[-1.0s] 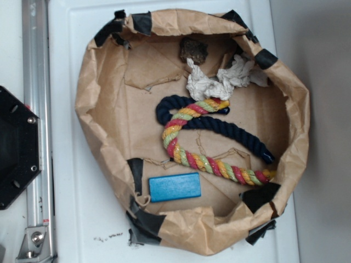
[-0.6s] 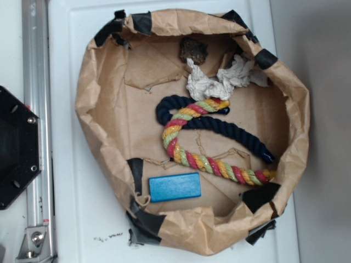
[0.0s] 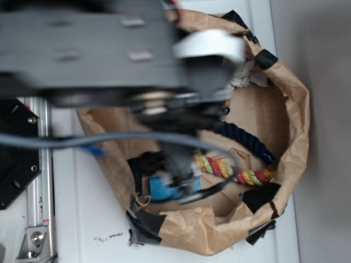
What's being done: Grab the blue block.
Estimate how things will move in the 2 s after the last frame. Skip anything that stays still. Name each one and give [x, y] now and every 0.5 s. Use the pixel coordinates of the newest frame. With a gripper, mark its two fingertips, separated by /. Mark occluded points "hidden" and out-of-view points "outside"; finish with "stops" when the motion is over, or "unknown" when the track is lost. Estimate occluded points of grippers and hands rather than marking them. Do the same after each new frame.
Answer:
multicolored rope: [202, 145] [202, 145] [202, 145] [205, 142] [209, 139]
robot's right gripper: [151, 106]/[169, 170] [168, 122]/[180, 174] [158, 173]/[167, 224] [169, 185]/[177, 231] [170, 125]/[178, 163]

